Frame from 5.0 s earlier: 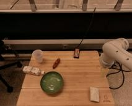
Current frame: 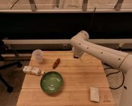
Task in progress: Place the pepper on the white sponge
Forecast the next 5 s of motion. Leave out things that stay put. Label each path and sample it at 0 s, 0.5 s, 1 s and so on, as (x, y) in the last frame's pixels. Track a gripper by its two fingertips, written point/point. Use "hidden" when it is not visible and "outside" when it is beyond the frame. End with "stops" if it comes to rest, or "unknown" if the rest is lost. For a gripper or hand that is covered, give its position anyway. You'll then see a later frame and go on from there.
robot's right gripper: (82, 63)/(71, 54) (80, 62)/(70, 54) (78, 61)/(68, 54) (76, 60)/(66, 53) (73, 60)/(62, 53) (71, 60)/(61, 54) (70, 61)/(60, 55) (69, 61)/(59, 55) (68, 62)/(57, 56) (66, 62)/(56, 57) (65, 63)/(54, 58)

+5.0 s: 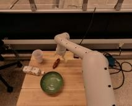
robot's right gripper: (65, 63)/(54, 58) (64, 64)/(53, 60) (64, 65)/(53, 60) (63, 65)/(52, 61) (62, 65)/(52, 61) (62, 65)/(52, 61) (61, 65)/(51, 60) (61, 65)/(51, 60) (60, 65)/(52, 61) (57, 64)/(55, 63) (57, 61)/(56, 61)

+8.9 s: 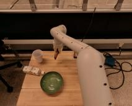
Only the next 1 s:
dark red pepper: (57, 54) (58, 58) (66, 63)
robot's right gripper: (59, 54)/(57, 53) (60, 58)/(59, 57) (68, 63)/(67, 62)

